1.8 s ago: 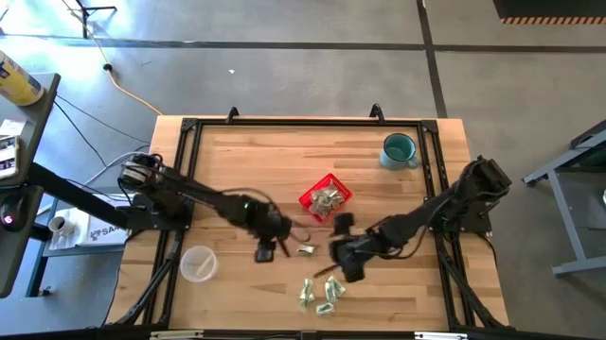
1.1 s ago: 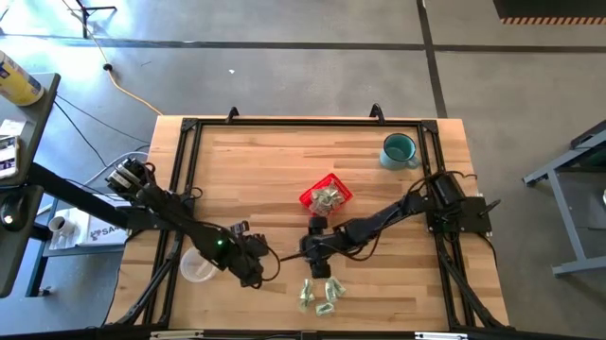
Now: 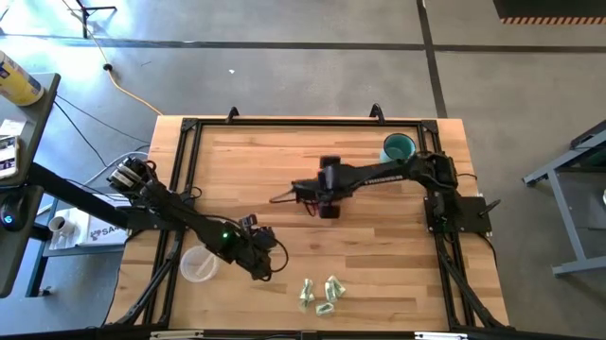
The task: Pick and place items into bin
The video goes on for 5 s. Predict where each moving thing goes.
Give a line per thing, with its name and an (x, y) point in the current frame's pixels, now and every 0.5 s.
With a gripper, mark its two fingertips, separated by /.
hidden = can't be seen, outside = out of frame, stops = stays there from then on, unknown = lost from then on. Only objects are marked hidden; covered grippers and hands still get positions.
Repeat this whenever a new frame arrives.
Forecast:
silver-green wrapped candy: (307, 288) (307, 288) (307, 288) hidden hidden hidden (333, 188) stops
robot's left gripper: (269, 241)/(271, 251) (290, 251)/(293, 259) (301, 273)/(307, 280) (302, 282)/(309, 289) (291, 263)/(292, 263) (315, 207)/(315, 207) (326, 182)/(330, 191) (283, 241)/(288, 251) (267, 264)/(273, 270) stops
robot's right gripper: (328, 187)/(328, 184) (337, 201)/(339, 180) (353, 227)/(362, 203) (372, 243)/(381, 220) (375, 249)/(386, 227) (382, 253)/(395, 234) (375, 266)/(385, 245) (351, 289)/(345, 265) (343, 295)/(338, 274) (336, 299)/(332, 277) (335, 278)/(335, 261)

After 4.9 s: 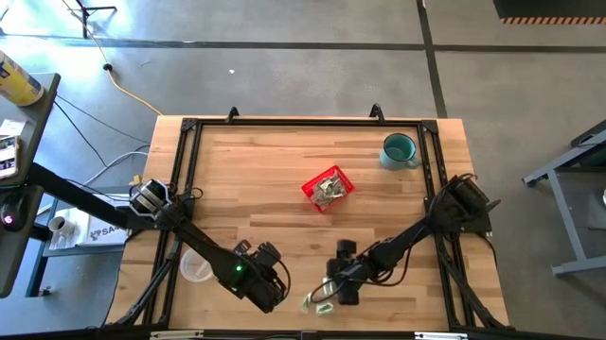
robot's left gripper: (268, 263)/(273, 270) (266, 262)/(271, 268) (266, 260)/(271, 267) (272, 265)/(278, 272) (297, 296)/(304, 301) (299, 300)/(314, 311) (295, 293)/(299, 298) (302, 280)/(302, 280) (315, 246)/(315, 246) (310, 263)/(317, 282) (309, 264)/(310, 268)
robot's right gripper: (334, 282)/(334, 262) (335, 260)/(335, 259) (337, 195)/(337, 195) (332, 196)/(338, 184) (353, 229)/(362, 206) (354, 235)/(365, 212) (353, 233)/(365, 211) (359, 230)/(371, 208) (374, 243)/(387, 221) stops

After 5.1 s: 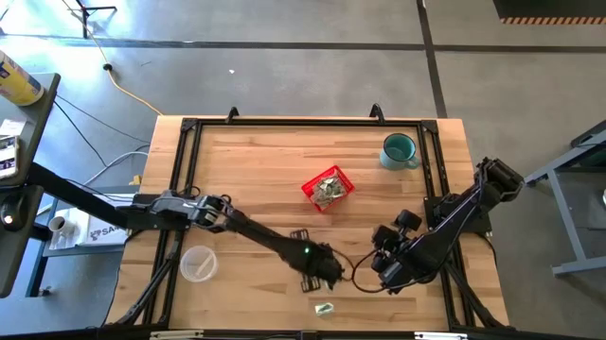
silver-green wrapped candy: hidden hidden (355, 202) (357, 202) hidden hidden hidden hidden hidden hidden (329, 181)
robot's left gripper: (307, 260)/(307, 260) (323, 202)/(324, 203) (307, 200)/(313, 217) (289, 236)/(294, 247) (265, 260)/(273, 268) (257, 257)/(265, 266) (257, 254)/(264, 262) (292, 272)/(298, 281) (301, 269)/(306, 278) (308, 250)/(313, 259) (308, 252)/(312, 262)
robot's right gripper: (377, 245)/(390, 223) (378, 248)/(391, 226) (371, 273)/(379, 247) (366, 238)/(372, 216) (356, 212)/(362, 192) (357, 207)/(360, 199) (356, 208)/(356, 208) (331, 187)/(332, 183) (338, 194)/(345, 178) (354, 228)/(355, 208) (357, 251)/(356, 230)

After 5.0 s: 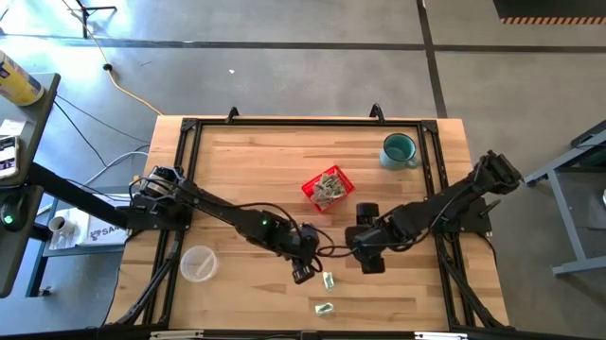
silver-green wrapped candy: (328, 280) (328, 280) (328, 280) (328, 280) (328, 259) (330, 223) (331, 187) stops
robot's left gripper: (308, 252)/(312, 262) (325, 278)/(324, 288) (335, 281)/(329, 297) (334, 271)/(328, 281) (333, 243)/(333, 245) (320, 184)/(323, 191) (318, 252)/(318, 273) (325, 304)/(327, 321) (317, 272)/(318, 276) (331, 198)/(332, 199) (326, 192)/(333, 204)
robot's right gripper: (357, 251)/(356, 230) (378, 274)/(377, 252) (388, 289)/(388, 267) (387, 288)/(387, 266) (390, 278)/(392, 257) (390, 276)/(394, 255) (375, 275)/(373, 254) (373, 263)/(373, 242) (377, 264)/(379, 243) (381, 267)/(387, 247) (379, 267)/(385, 247)

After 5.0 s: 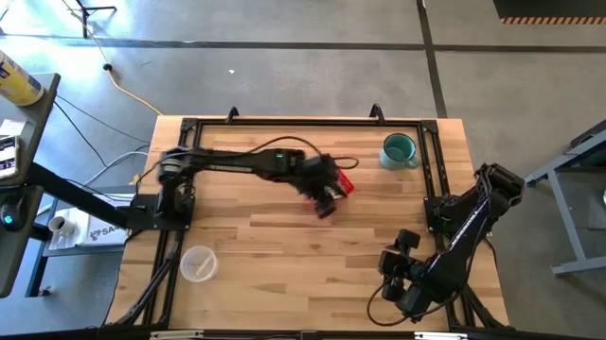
robot's left gripper: (326, 192)/(333, 204) (291, 227)/(298, 246) (263, 204)/(256, 219) (236, 192)/(232, 205) (235, 201)/(235, 214) stops
robot's right gripper: (379, 267)/(385, 247) (365, 259)/(366, 236) (383, 201)/(381, 185) (382, 196)/(383, 183) stops

